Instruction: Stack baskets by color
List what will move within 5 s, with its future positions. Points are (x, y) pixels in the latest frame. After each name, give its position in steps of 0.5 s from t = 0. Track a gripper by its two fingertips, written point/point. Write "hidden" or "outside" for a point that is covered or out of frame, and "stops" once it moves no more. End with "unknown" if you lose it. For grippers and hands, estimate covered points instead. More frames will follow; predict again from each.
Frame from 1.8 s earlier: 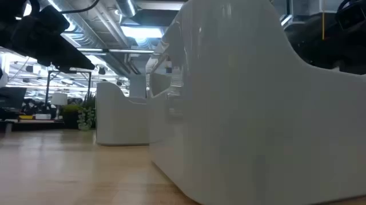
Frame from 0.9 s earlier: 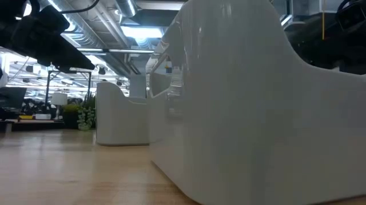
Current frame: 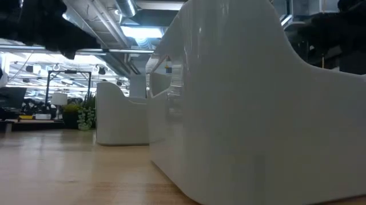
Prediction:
robot's left gripper: (101, 41)/(98, 36) (100, 7)/outside (108, 19)/(106, 12) (111, 27)/(110, 19) (111, 29)/(110, 22) (111, 32)/(110, 26) (111, 35)/(110, 29) (111, 35)/(110, 29) (111, 35)/(110, 29) (111, 35)/(110, 30) (111, 41)/(110, 35)
robot's right gripper: (315, 16)/(301, 26) outside outside/(303, 9) (314, 55)/(307, 62) (311, 86)/(308, 89) (313, 99)/(311, 100) (310, 113)/(309, 114) (309, 143)/(306, 139) (284, 99)/(284, 99) (226, 69)/(226, 69) (220, 98)/(220, 98)

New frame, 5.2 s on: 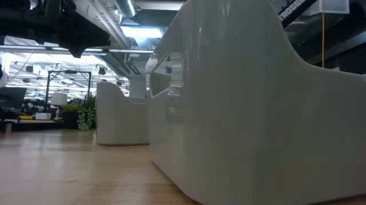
robot's left gripper: (111, 41)/(110, 35) (111, 41)/(110, 36) (111, 44)/(110, 39) (111, 44)/(110, 39) (111, 44)/(110, 39) (110, 45)/(110, 41) (110, 45)/(110, 41) (110, 45)/(110, 41) (110, 46)/(110, 41) (110, 46)/(110, 42) (110, 49)/(110, 45)
robot's right gripper: (220, 107)/(220, 107) (222, 108)/(222, 108) (222, 109)/(222, 108) (226, 97)/(225, 98) (332, 70)/(330, 77) outside outside (321, 143)/(320, 141) (246, 130)/(246, 129) (234, 88)/(233, 88) (220, 95)/(217, 94)

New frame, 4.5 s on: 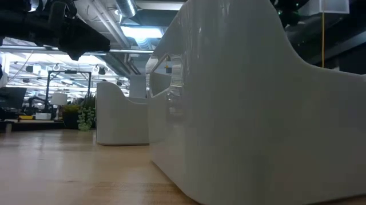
robot's left gripper: (110, 46)/(110, 42) (110, 49)/(110, 45) (110, 50)/(109, 46) (109, 53)/(109, 49) (109, 53)/(109, 49) (109, 53)/(109, 50) stops
robot's right gripper: (234, 88)/(233, 88) (220, 95)/(217, 94) (216, 115)/(212, 112) (220, 132)/(218, 131) (198, 71)/(198, 71) (170, 57)/(170, 57) (170, 95)/(170, 95) (173, 98)/(173, 98) (175, 96)/(177, 96) (243, 64)/(243, 69) (291, 109)/(291, 112)

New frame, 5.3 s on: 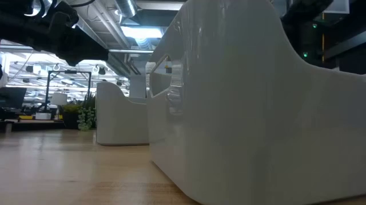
robot's left gripper: (109, 56)/(109, 52) (109, 56)/(109, 52) (109, 56)/(109, 52) (109, 56)/(109, 52) (108, 56)/(109, 52) (108, 56)/(109, 52) (108, 56)/(109, 52) (80, 107)/(83, 105) (81, 110)/(85, 110) (160, 95)/(164, 92) (162, 76)/(164, 76)
robot's right gripper: (302, 129)/(302, 130) (225, 68)/(225, 68) (181, 16)/(181, 16) (169, 87)/(169, 87) (175, 96)/(175, 96) (174, 95)/(175, 95) (165, 78)/(164, 81) (226, 78)/(224, 83) (263, 77)/(262, 79) (270, 71)/(270, 73) (231, 71)/(230, 72)

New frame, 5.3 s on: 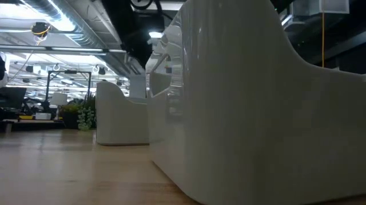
robot's left gripper: (152, 74)/(154, 75) (127, 76)/(126, 77) (109, 78)/(110, 78) (107, 94)/(109, 93) stops
robot's right gripper: (224, 92)/(222, 92) (215, 103)/(211, 104) (208, 115)/(205, 114) (210, 127)/(209, 127) (221, 84)/(221, 84) (230, 66)/(230, 66) (223, 102)/(223, 102) (225, 111)/(225, 110) (228, 112)/(227, 111) (229, 110)/(228, 109) (244, 84)/(243, 85)

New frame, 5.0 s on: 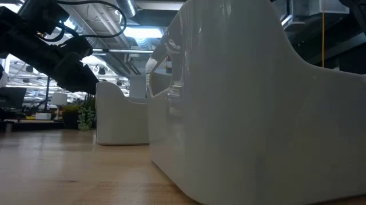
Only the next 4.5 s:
robot's left gripper: (107, 94)/(108, 93) (103, 98)/(103, 95) (66, 87)/(65, 84) (185, 93)/(185, 93) (146, 103)/(146, 103) (131, 79)/(131, 79) (116, 90)/(116, 90) (115, 95)/(115, 95) (117, 93)/(117, 93) (118, 93)/(118, 93)
robot's right gripper: (247, 82)/(246, 84) (293, 68)/(290, 74) (313, 68)/(308, 73) (308, 67)/(303, 72) (301, 69)/(296, 74) (307, 105)/(302, 109) (300, 125)/(296, 125) (294, 135)/(294, 135) (287, 75)/(287, 75) (284, 93)/(284, 93)

